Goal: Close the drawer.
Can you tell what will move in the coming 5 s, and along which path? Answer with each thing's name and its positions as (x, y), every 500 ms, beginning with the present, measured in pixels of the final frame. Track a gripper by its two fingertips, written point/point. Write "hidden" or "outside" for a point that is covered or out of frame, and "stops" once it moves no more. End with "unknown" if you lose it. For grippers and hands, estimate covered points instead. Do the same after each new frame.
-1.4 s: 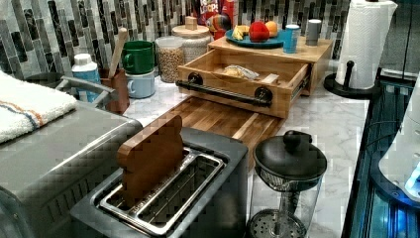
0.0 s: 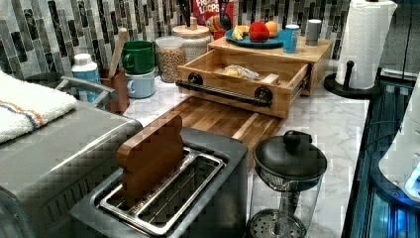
wooden drawer with black handle: (240, 82) (240, 82) (240, 82) (240, 82) (240, 82) (241, 81) (247, 77) (252, 74) (258, 70) stops
robot gripper: (188, 26)/(219, 22) (185, 48)/(207, 45) (192, 73)/(201, 72) (202, 97)/(205, 97) (213, 110)/(216, 110) (223, 106)/(226, 105) (231, 96)/(234, 96) (238, 91)/(240, 90) (245, 80)/(248, 79) (248, 75)/(250, 74) (247, 75)/(249, 75)

